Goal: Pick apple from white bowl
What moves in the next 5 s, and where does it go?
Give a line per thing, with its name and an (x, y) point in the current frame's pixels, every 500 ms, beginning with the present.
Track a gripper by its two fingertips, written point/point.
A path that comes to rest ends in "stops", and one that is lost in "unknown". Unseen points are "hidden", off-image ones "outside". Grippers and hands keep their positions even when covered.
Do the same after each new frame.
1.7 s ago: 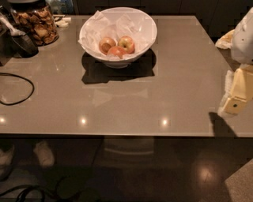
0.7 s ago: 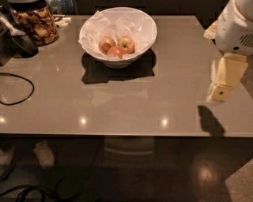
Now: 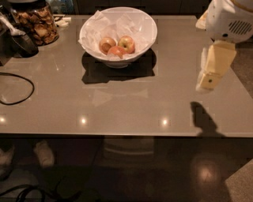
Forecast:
robot gripper: (203, 91)/(204, 72) (190, 75)/(191, 57) (182, 65)/(184, 47) (178, 57)/(180, 40) (178, 49)/(179, 33) (173, 45)/(175, 29) (162, 40)/(164, 25) (151, 37)/(154, 22) (143, 36)/(146, 22) (138, 36)/(141, 22) (133, 36)/(137, 23)

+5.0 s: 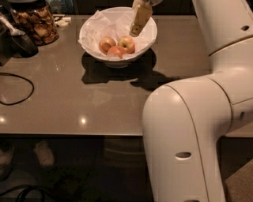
robot gripper: (133, 36)/(137, 23) (129, 38)/(132, 25) (126, 41)/(128, 28) (125, 45)/(127, 32) (126, 48)/(127, 35) (127, 50)/(128, 37) (125, 52)/(126, 39) (123, 54)/(124, 40) (123, 55)/(123, 42) (123, 57)/(123, 43) (123, 58)/(123, 44)

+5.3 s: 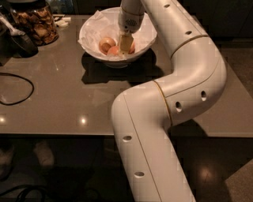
red apple: (117, 54) (117, 54) (117, 54) (117, 54) (117, 54) (117, 54) (117, 54) (117, 54) (117, 52) (115, 49) (115, 47)
robot gripper: (123, 58)/(123, 45) (123, 59)/(123, 46) (122, 60)/(122, 47) (121, 60)/(122, 48) (121, 61)/(122, 48) (121, 61)/(121, 49) (121, 61)/(121, 50) (121, 60)/(120, 50) (118, 57)/(119, 48) (117, 54)/(117, 45) (116, 51)/(116, 42)

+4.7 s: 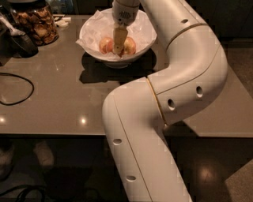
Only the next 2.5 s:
red apple: (115, 48) (114, 46) (114, 42) (112, 37) (110, 32) (109, 29)
robot gripper: (117, 53)/(117, 44) (116, 51)/(116, 41) (115, 46)/(115, 37) (114, 41)/(114, 32) (112, 37)/(113, 28) (111, 34)/(111, 24)

